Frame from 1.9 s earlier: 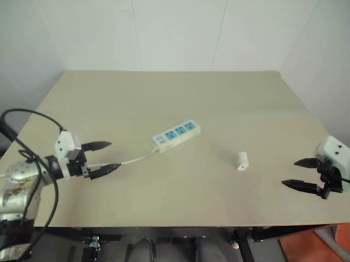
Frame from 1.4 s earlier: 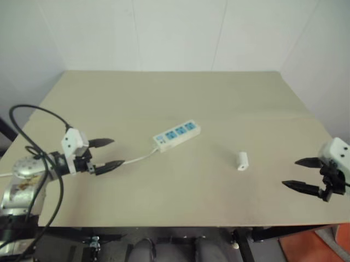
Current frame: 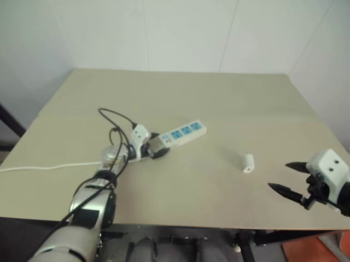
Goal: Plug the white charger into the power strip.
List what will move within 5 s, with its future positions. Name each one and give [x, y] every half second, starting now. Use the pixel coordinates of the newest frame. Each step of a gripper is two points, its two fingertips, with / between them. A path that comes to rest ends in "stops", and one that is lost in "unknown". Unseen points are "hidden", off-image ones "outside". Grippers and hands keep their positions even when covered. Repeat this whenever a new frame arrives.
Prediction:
white power strip with blue sockets: [183, 135] [184, 139] [185, 150] [186, 155] [186, 161] [186, 164] [186, 165] [186, 167] stops
left gripper: [160, 134]/[170, 148] [163, 137]/[173, 151] [165, 145]/[173, 161] [166, 149]/[171, 167] [166, 153]/[170, 173] [168, 156]/[170, 176] [168, 156]/[170, 176] [166, 158]/[169, 177] stops
right gripper: [285, 165]/[268, 184] [275, 165]/[258, 185] [267, 166]/[251, 185] [268, 164]/[251, 184] [268, 163]/[252, 182] [269, 161]/[253, 181] [268, 159]/[253, 180] [258, 154]/[256, 178] [239, 164]/[257, 176] [230, 168]/[252, 175] [228, 163]/[249, 169]

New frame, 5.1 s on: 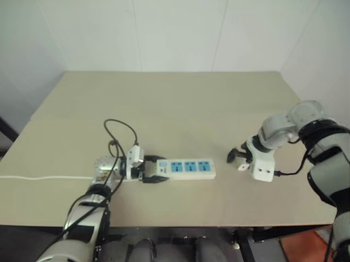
white charger: [243, 162] [243, 162] [243, 162] [236, 152] [220, 126] [200, 123] [189, 135] [178, 146] [176, 151] stops
right gripper: [227, 162]/[248, 168] [231, 164]/[250, 167] [236, 166]/[248, 169] [231, 154]/[238, 158] [214, 121]/[215, 128] [193, 113]/[192, 122] [183, 125]/[182, 133] [173, 137]/[172, 145] [170, 142]/[169, 151] [170, 146]/[169, 154] [171, 145]/[170, 153]

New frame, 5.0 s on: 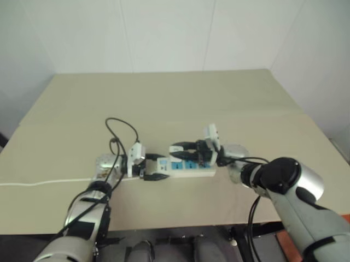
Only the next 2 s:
right gripper: [171, 145]/[170, 153] [174, 150]/[173, 158] [172, 151]/[171, 159] [173, 152]/[171, 162] [176, 151]/[173, 170]

